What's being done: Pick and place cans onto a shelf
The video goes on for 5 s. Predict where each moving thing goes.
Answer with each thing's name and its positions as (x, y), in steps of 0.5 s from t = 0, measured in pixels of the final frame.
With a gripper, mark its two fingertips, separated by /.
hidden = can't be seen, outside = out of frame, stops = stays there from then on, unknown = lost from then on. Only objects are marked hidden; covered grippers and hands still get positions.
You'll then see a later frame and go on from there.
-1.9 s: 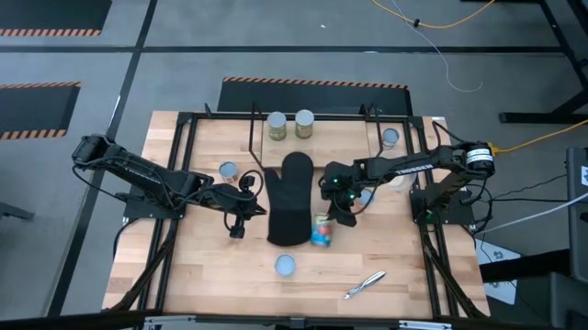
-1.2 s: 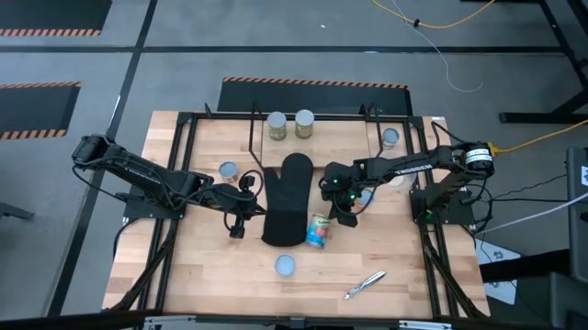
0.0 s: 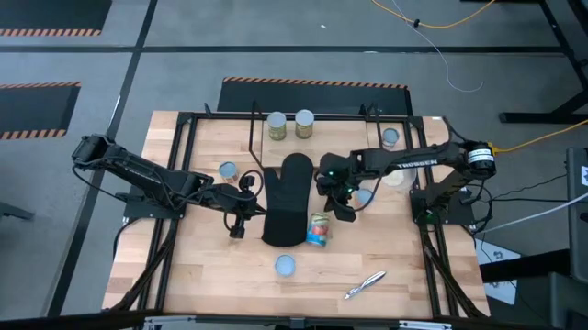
can with colorful blue label: (318, 229) (317, 229) (317, 230) (316, 232) (314, 234) (314, 234) (312, 234) (311, 235) (310, 237) (304, 234) (309, 214)
robot's right gripper: (326, 211)/(326, 211) (325, 212)/(324, 208) (322, 218)/(322, 211) (322, 221)/(322, 214) (322, 224)/(321, 218) (322, 224)/(320, 218) (317, 224)/(315, 217) (316, 225)/(313, 218) (317, 227)/(315, 223) stops

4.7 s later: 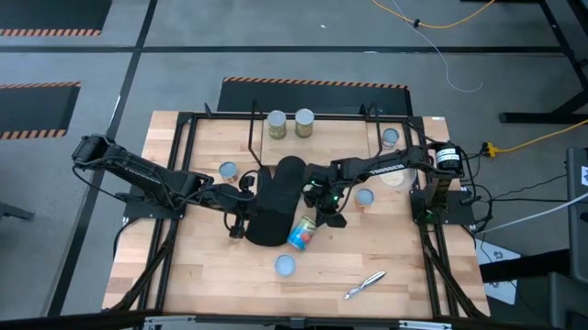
can with colorful blue label: (302, 233) (313, 201) (323, 169) (334, 138) (340, 124) (337, 124) (333, 124) stops
robot's right gripper: (316, 226)/(316, 226) (321, 222)/(321, 222) (338, 198)/(338, 198) (352, 141)/(352, 141) (355, 125)/(355, 125) (352, 124)/(352, 124) (348, 123)/(348, 123) stops

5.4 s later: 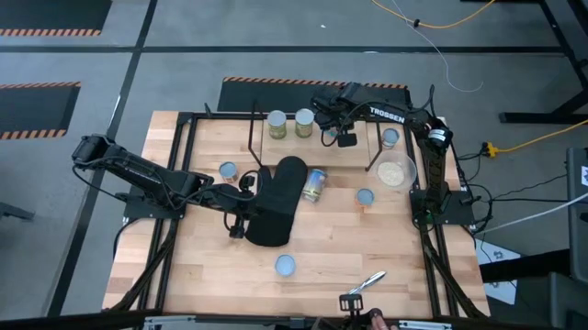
robot's left gripper: (267, 213)/(267, 214) (267, 213)/(267, 214) (267, 213)/(267, 214) (267, 213)/(267, 214) (267, 213)/(267, 214) (267, 213)/(267, 214) (267, 214)/(267, 214) (272, 220)/(271, 221) (272, 223)/(271, 231) (266, 239)/(264, 247) (265, 238)/(263, 246)
robot's right gripper: (345, 124)/(344, 122) (344, 124)/(344, 122) (344, 122)/(344, 120) (343, 119)/(343, 117) (339, 125)/(339, 123) (331, 122)/(331, 121) (333, 121)/(333, 119) (321, 144)/(321, 142) (326, 170)/(325, 168) (325, 174)/(324, 172) (325, 174)/(324, 172)

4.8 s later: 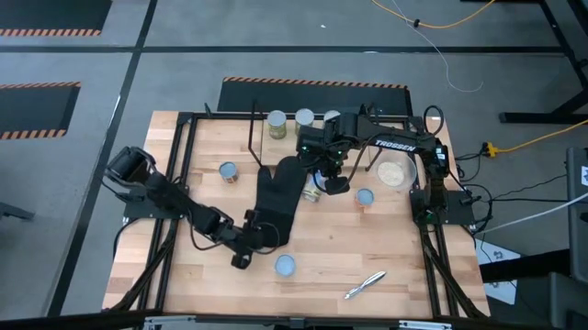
black oven mitt: (277, 202) (277, 203) (275, 210) (268, 229) (268, 230) (266, 232) stops
robot's left gripper: (265, 239)/(263, 246) (264, 240)/(263, 244) (263, 253)/(262, 254) (253, 268)/(253, 272) (252, 270)/(251, 275) (249, 274)/(249, 280) (251, 275)/(251, 281) (282, 234)/(282, 240) (298, 201)/(299, 207) (301, 190)/(302, 196) (303, 192)/(304, 198)
robot's right gripper: (325, 174)/(324, 172) (327, 174)/(326, 172) (336, 181)/(336, 179) (339, 186)/(338, 184) (339, 187)/(339, 185) (339, 190)/(337, 182) (339, 190)/(337, 182) (335, 183)/(335, 176) (329, 174)/(330, 167) stops

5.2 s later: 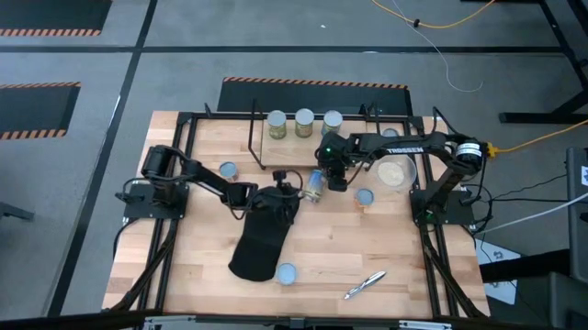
can with pale blue-green label: (314, 186) (313, 189) (313, 191) (315, 197) (298, 211) (275, 216) (262, 215) (278, 202) (288, 184) (297, 186) (302, 188)
robot's left gripper: (303, 191)/(304, 196) (304, 190)/(304, 195) (304, 191)/(304, 193) (305, 194)/(305, 194) (288, 204)/(288, 204) (247, 209)/(247, 209) (251, 206)/(251, 206) (269, 194)/(269, 194) (274, 172)/(274, 172) (293, 177)/(293, 177) (298, 180)/(298, 180)
robot's right gripper: (326, 174)/(327, 167) (325, 179)/(325, 172) (325, 181)/(325, 174) (329, 187)/(328, 180) (334, 183)/(334, 176) (333, 183)/(332, 176) (324, 179)/(324, 172) (315, 183)/(313, 176) (315, 182)/(313, 175) (335, 186)/(333, 179) (342, 189)/(340, 183)

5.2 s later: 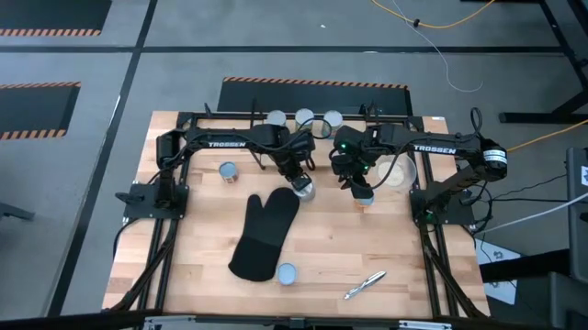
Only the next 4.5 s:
robot's left gripper: (298, 180)/(298, 180) (297, 177)/(298, 178) (295, 174)/(295, 175) (270, 173)/(270, 173) (259, 209)/(259, 210) (262, 213)/(262, 213) stops
robot's right gripper: (342, 190)/(340, 183) (342, 190)/(340, 183) (340, 189)/(338, 182) (324, 183)/(323, 176) (306, 186)/(306, 179) (301, 185)/(303, 178) (298, 184)/(301, 177) (298, 188)/(300, 181) (299, 186)/(302, 180) (303, 183)/(305, 179)

